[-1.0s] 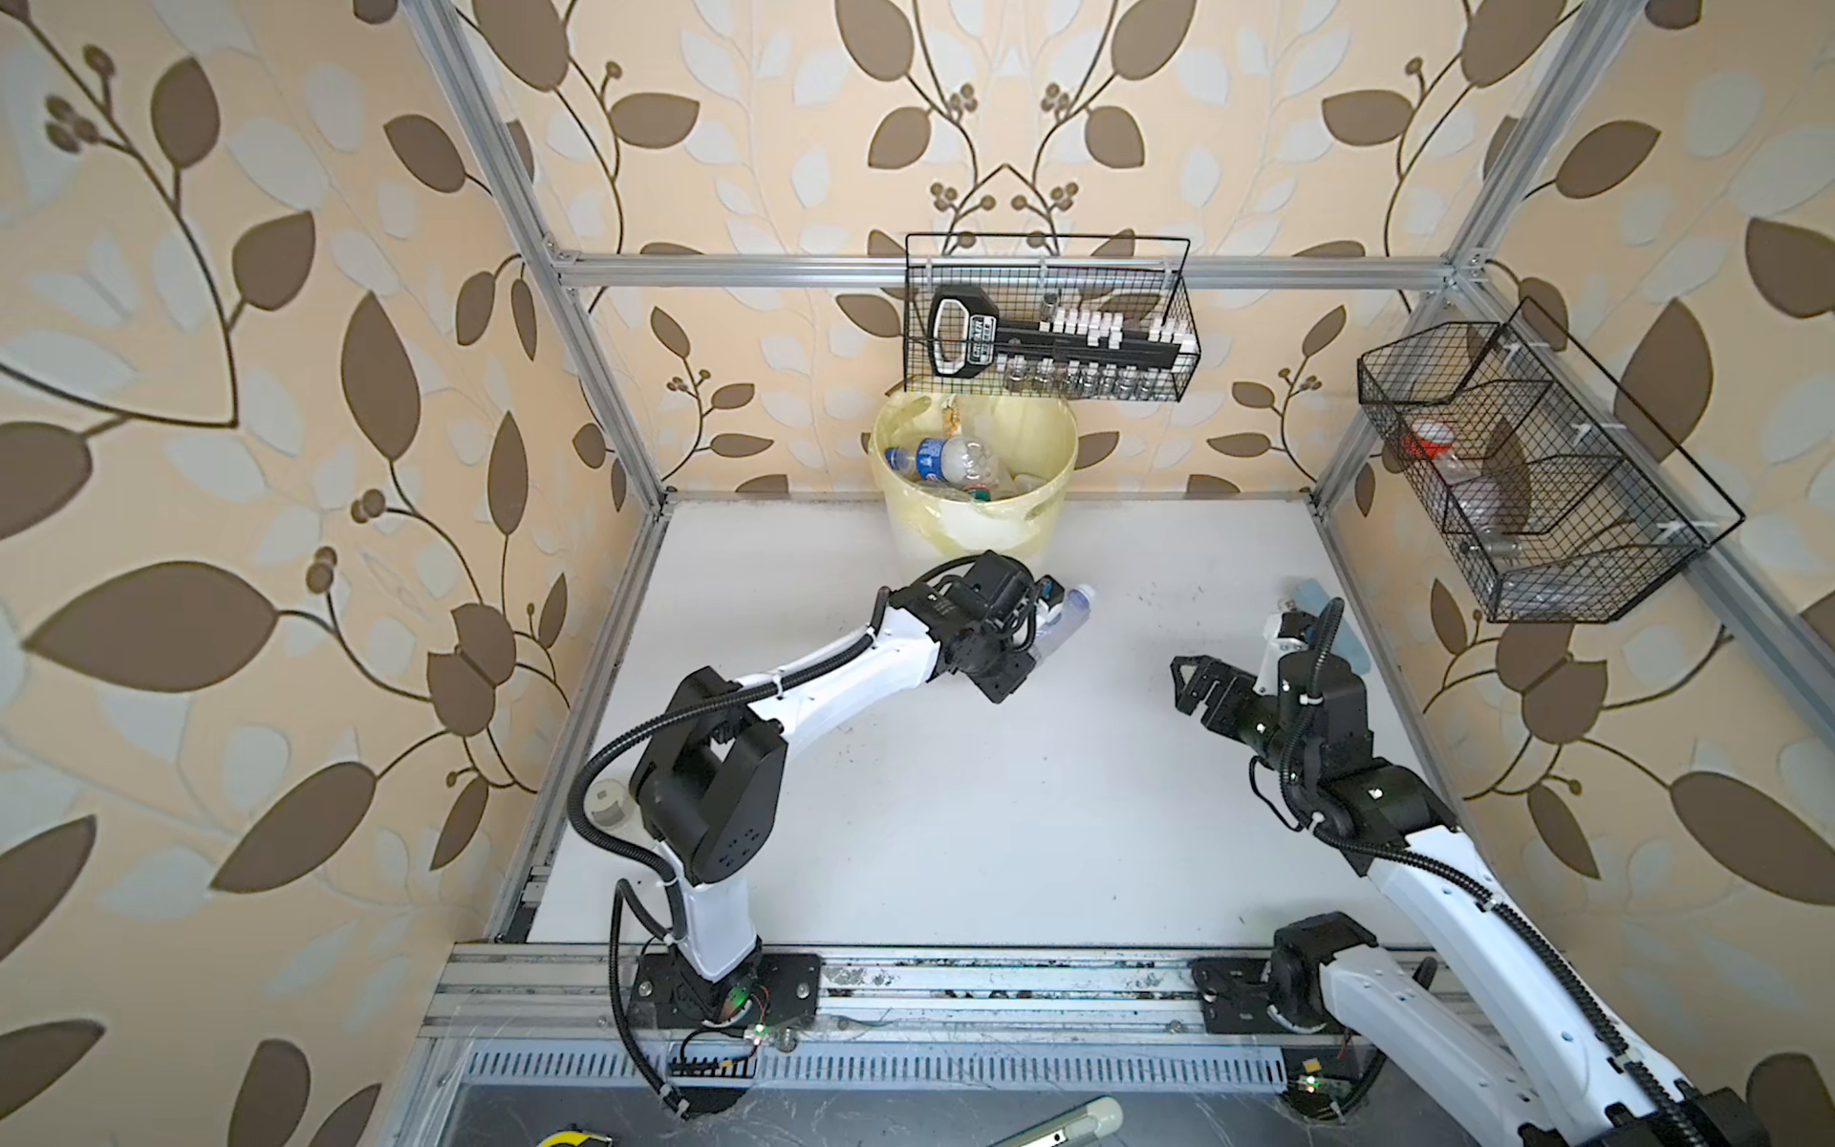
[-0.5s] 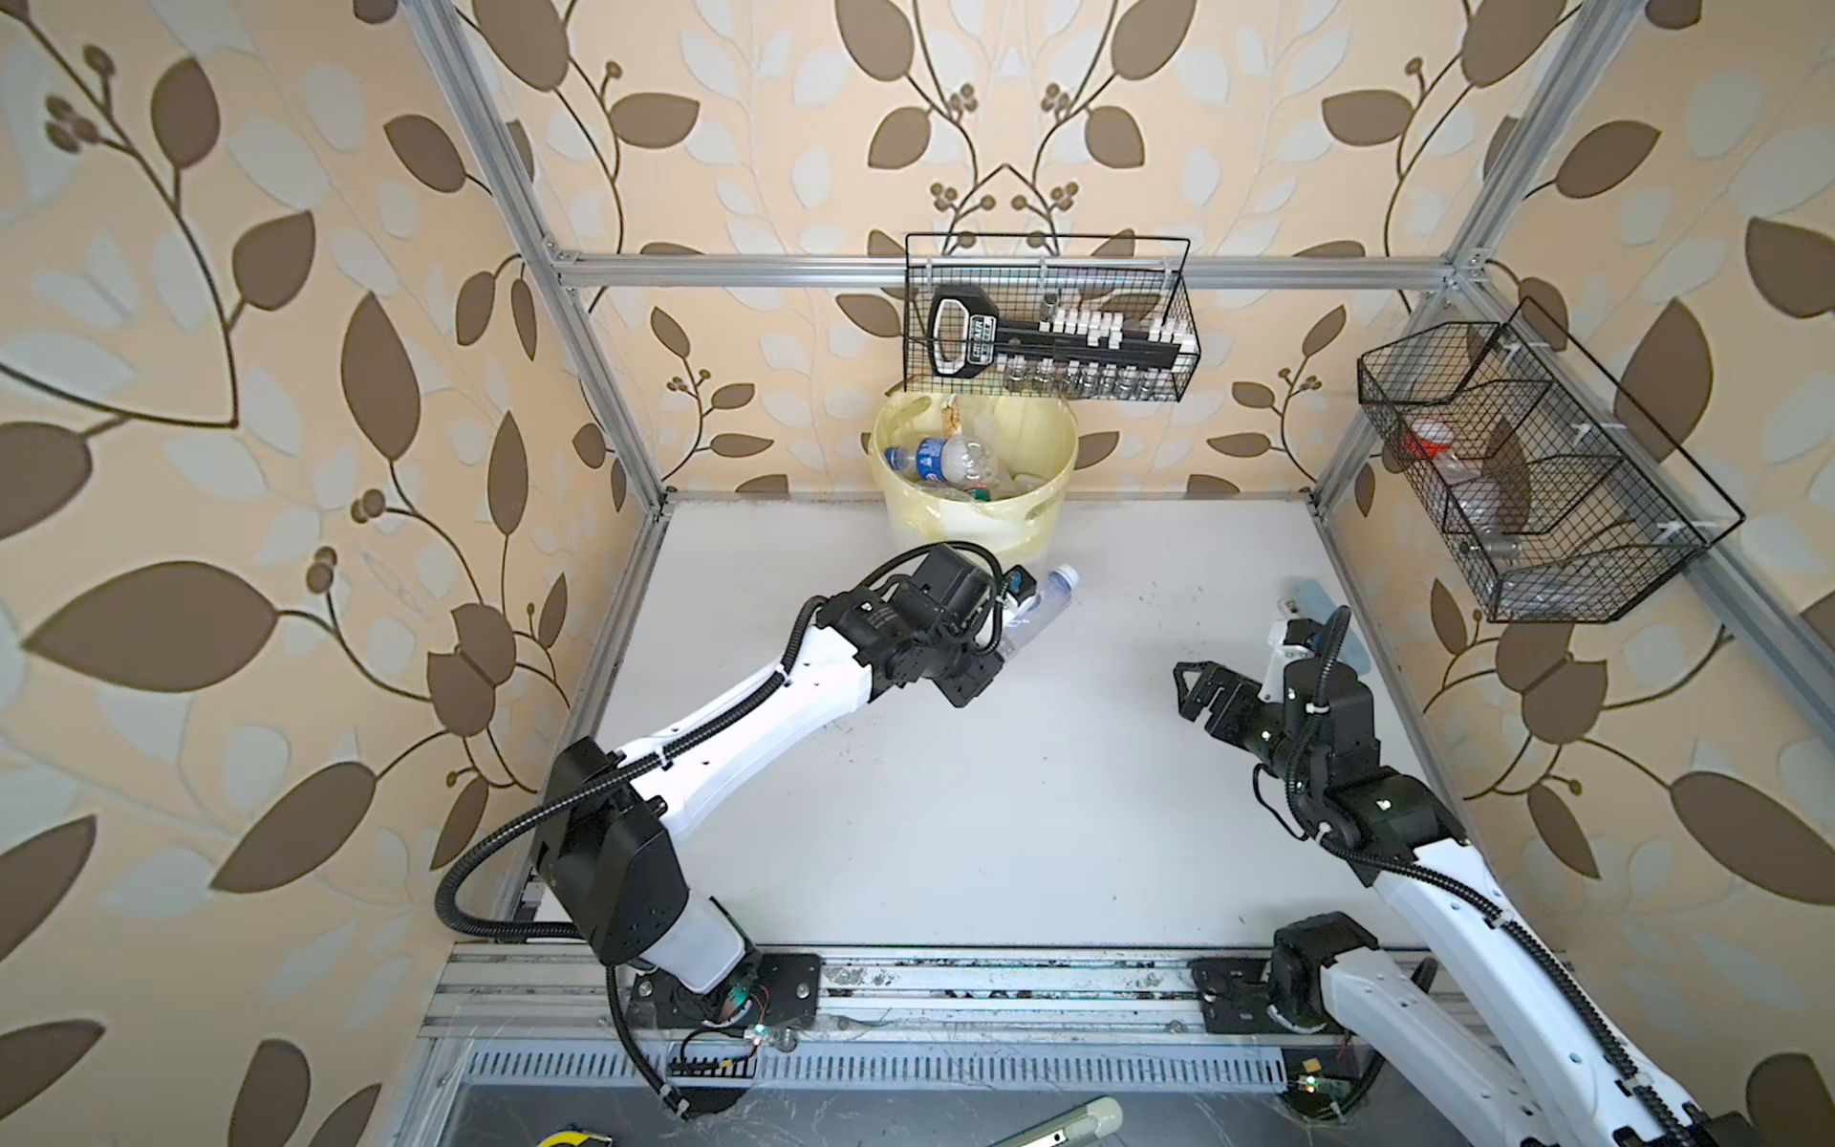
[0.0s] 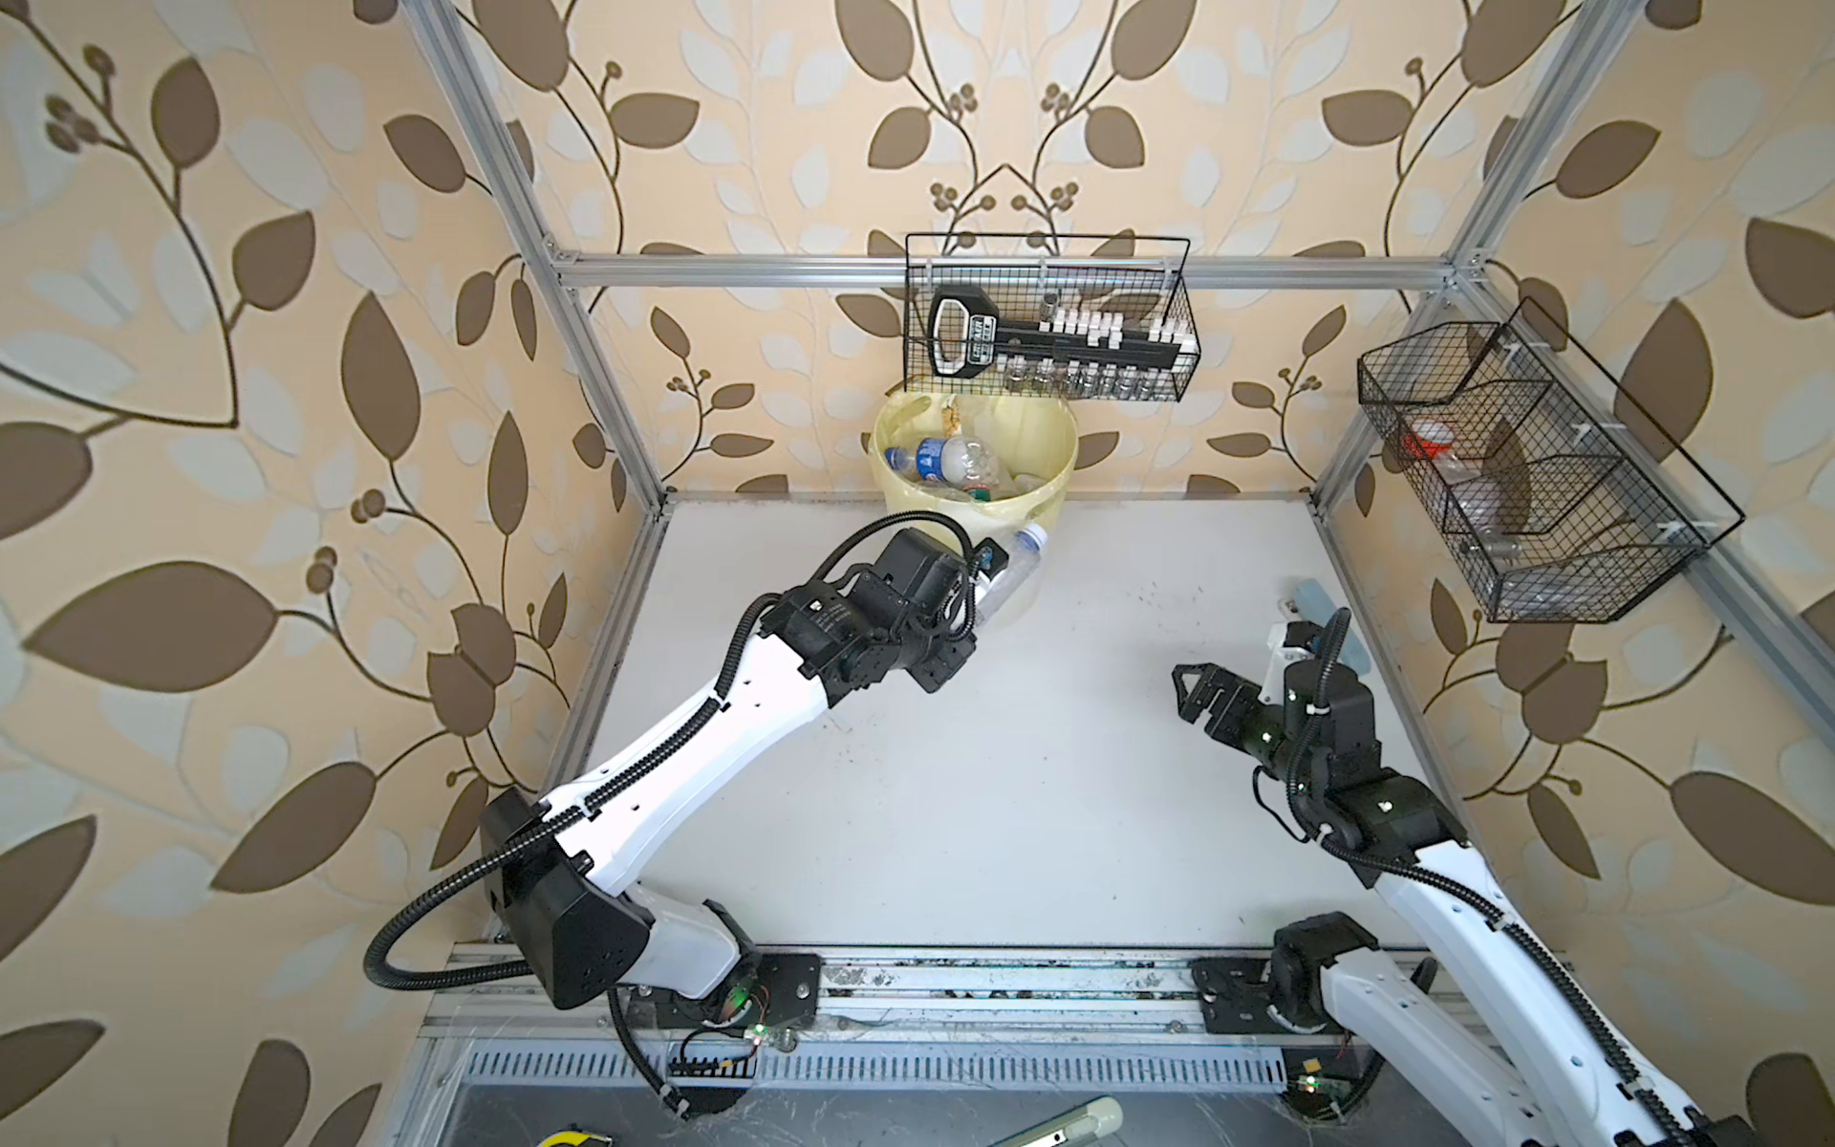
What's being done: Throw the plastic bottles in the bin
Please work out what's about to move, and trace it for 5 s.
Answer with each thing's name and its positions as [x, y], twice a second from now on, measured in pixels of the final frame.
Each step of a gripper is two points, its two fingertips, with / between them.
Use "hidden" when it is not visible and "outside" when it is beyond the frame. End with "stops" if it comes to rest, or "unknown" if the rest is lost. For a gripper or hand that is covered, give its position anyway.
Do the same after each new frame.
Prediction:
clear plastic bottle: [998, 579] [932, 510] [902, 502] [960, 469] [1011, 462] stops
robot's left gripper: [937, 618]/[962, 644] [874, 570]/[903, 592] [834, 586]/[864, 605] [940, 424]/[1006, 459] [866, 416]/[946, 449] [801, 506]/[879, 533] [763, 558]/[839, 578] [778, 617]/[849, 636] [778, 659]/[842, 669] [733, 674]/[798, 666] [731, 675]/[796, 667]
robot's right gripper: [1176, 671]/[1238, 700] [1173, 670]/[1233, 699] [1166, 665]/[1224, 695] [1162, 668]/[1220, 699] [1162, 668]/[1220, 698] [1157, 671]/[1216, 700] [1160, 656]/[1225, 681] [1177, 647]/[1245, 671] [1194, 644]/[1270, 658] [1220, 664]/[1297, 684] [1272, 672]/[1350, 707]

